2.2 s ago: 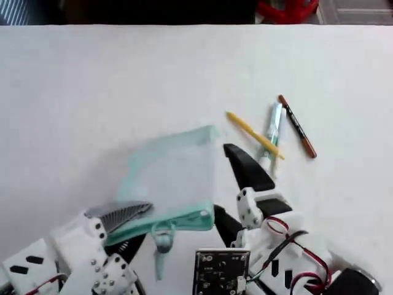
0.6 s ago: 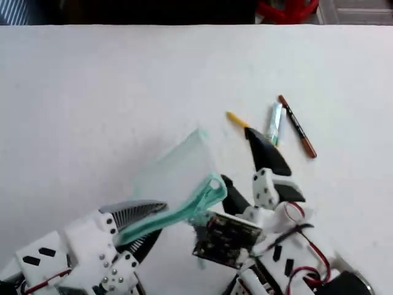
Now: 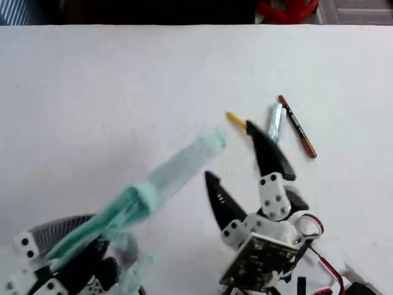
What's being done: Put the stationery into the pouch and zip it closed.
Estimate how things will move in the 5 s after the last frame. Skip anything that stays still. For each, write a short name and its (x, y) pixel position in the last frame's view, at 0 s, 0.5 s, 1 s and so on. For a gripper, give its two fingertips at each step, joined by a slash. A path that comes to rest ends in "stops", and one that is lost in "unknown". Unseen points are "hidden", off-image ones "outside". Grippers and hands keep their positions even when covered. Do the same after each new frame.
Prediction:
mint mesh zipper pouch: (144, 194) (135, 243) (152, 242) (160, 215) (177, 163) (194, 132) (204, 110) (190, 114) (181, 122) (179, 121) (176, 124)
left gripper: (108, 216)/(113, 226) (98, 253)/(99, 268) (124, 253)/(127, 275) (135, 223)/(153, 260) (147, 163)/(182, 203) (144, 136)/(183, 168) (132, 136)/(177, 163) (154, 144)/(196, 174) (158, 151)/(199, 182) (150, 162)/(185, 189) (163, 164)/(190, 187)
right gripper: (206, 171)/(247, 120) (187, 243)/(206, 176) (158, 265)/(158, 216) (164, 222)/(162, 206) (178, 159)/(180, 148) (195, 128)/(200, 121) (204, 119)/(211, 114) (197, 131)/(205, 125) (189, 140)/(197, 134) (189, 139)/(197, 132) (186, 141)/(195, 134)

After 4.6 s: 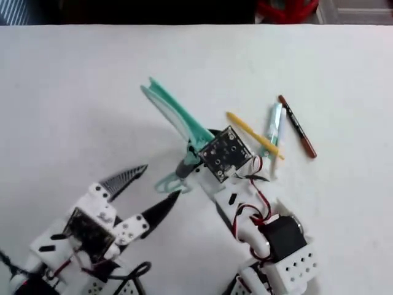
mint mesh zipper pouch: (179, 120) (175, 125) (177, 132) (180, 139) (183, 148) (186, 156) (190, 157) (191, 148) (186, 141) (171, 135) (158, 161)
left gripper: (148, 165)/(181, 190) (166, 164)/(192, 186) (152, 148)/(172, 163) (130, 128)/(143, 135) (115, 119)/(124, 122) (104, 116)/(112, 120) (92, 116)/(117, 119) (76, 131)/(120, 136) (55, 154)/(105, 163) (89, 147)/(136, 156) (120, 144)/(169, 165)
right gripper: (189, 138)/(198, 132) (186, 142)/(194, 135) (186, 148)/(195, 141) (188, 154)/(196, 148) (192, 161)/(200, 155) (197, 167)/(206, 162) (202, 169)/(211, 164) (201, 162)/(210, 157) (196, 154)/(206, 149) (181, 149)/(190, 143) (175, 168)/(184, 161)

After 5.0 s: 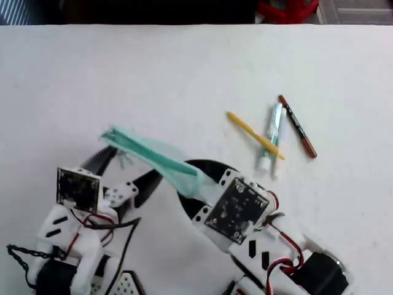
mint mesh zipper pouch: (158, 161) (189, 138) (220, 115) (274, 106) (210, 131) (186, 142) (181, 140) (172, 138) (170, 138) (171, 138) (189, 129)
left gripper: (120, 144)/(169, 165) (112, 144)/(161, 162) (105, 145)/(153, 159) (142, 142)/(184, 158) (116, 142)/(165, 157) (113, 138)/(162, 151) (129, 133)/(172, 140) (145, 146)/(183, 151) (149, 149)/(191, 169) (150, 147)/(182, 160) (136, 120)/(140, 120)
right gripper: (175, 168)/(184, 161) (199, 151)/(209, 145) (223, 135)/(235, 129) (270, 124)/(284, 122) (213, 146)/(224, 142) (193, 153)/(202, 148) (188, 149)/(197, 144) (182, 146)/(191, 141) (178, 149)/(187, 143) (180, 147)/(189, 141) (193, 141)/(203, 136)

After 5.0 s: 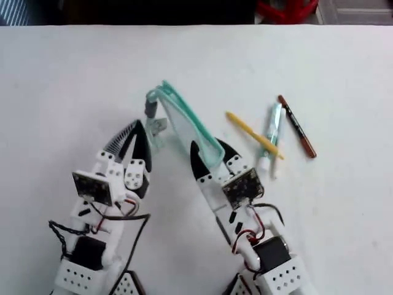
mint mesh zipper pouch: (189, 129) (200, 126) (213, 122) (232, 111) (220, 90) (195, 94) (184, 97) (179, 88) (173, 87) (169, 91) (164, 90)
left gripper: (136, 120)/(140, 120) (124, 111)/(128, 111) (136, 89)/(150, 91) (155, 111)/(193, 116) (192, 147)/(223, 161) (180, 143)/(210, 161) (174, 138)/(201, 159) (165, 130)/(188, 145) (161, 129)/(182, 144) (156, 132)/(178, 149) (151, 133)/(169, 143)
right gripper: (193, 141)/(203, 136) (203, 136)/(213, 133) (214, 131)/(226, 129) (236, 119)/(245, 120) (224, 100)/(234, 100) (199, 99)/(209, 99) (185, 106)/(196, 105) (181, 112)/(193, 111) (176, 115)/(189, 112) (172, 120)/(185, 117) (168, 118)/(180, 115)

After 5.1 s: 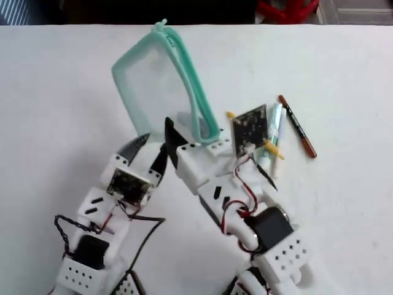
mint mesh zipper pouch: (163, 90) (152, 86) (148, 83) (147, 81) (145, 80) (145, 85) (163, 102) (185, 122) (199, 134) (199, 135) (190, 140)
left gripper: (150, 133)/(167, 141) (136, 124)/(162, 141) (133, 119)/(155, 136) (133, 116)/(147, 129) (132, 113)/(141, 123) (127, 112)/(141, 122) (143, 127)/(156, 136) (163, 147)/(175, 154) (176, 159)/(187, 166) (175, 159)/(187, 166) (168, 158)/(187, 166)
right gripper: (167, 117)/(179, 114) (156, 113)/(169, 112) (148, 112)/(162, 111) (141, 112)/(156, 111) (140, 117)/(160, 110) (160, 138)/(202, 110) (200, 121)/(239, 98) (245, 95)/(276, 84) (264, 83)/(288, 80) (244, 93)/(263, 91) (222, 103)/(235, 101)

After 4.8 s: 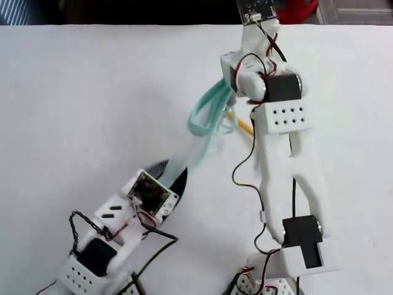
mint mesh zipper pouch: (199, 135) (176, 148) (168, 157) (167, 151) (166, 150) (167, 150) (167, 150) (167, 150) (167, 150) (167, 150) (160, 147)
yellow pen: (255, 135) hidden hidden (255, 135) (255, 135) (255, 135) (255, 135) (263, 127) (279, 115) (216, 202) (191, 238)
left gripper: (175, 159)/(187, 167) (157, 155)/(188, 164) (170, 154)/(184, 160) (166, 153)/(176, 156) (167, 153)/(176, 156) (170, 154)/(181, 157) (171, 154)/(182, 158) (171, 154)/(183, 158) (172, 154)/(184, 157) (172, 154)/(184, 158) (165, 150)/(176, 153)
right gripper: (232, 100)/(247, 97) (207, 109)/(217, 107) (196, 114)/(205, 112) (234, 64)/(265, 65) (251, 74)/(283, 69) (253, 122)/(275, 108) (252, 142)/(265, 128) (262, 130)/(268, 125) (274, 93)/(281, 90) (210, 78)/(218, 75) (211, 112)/(220, 107)

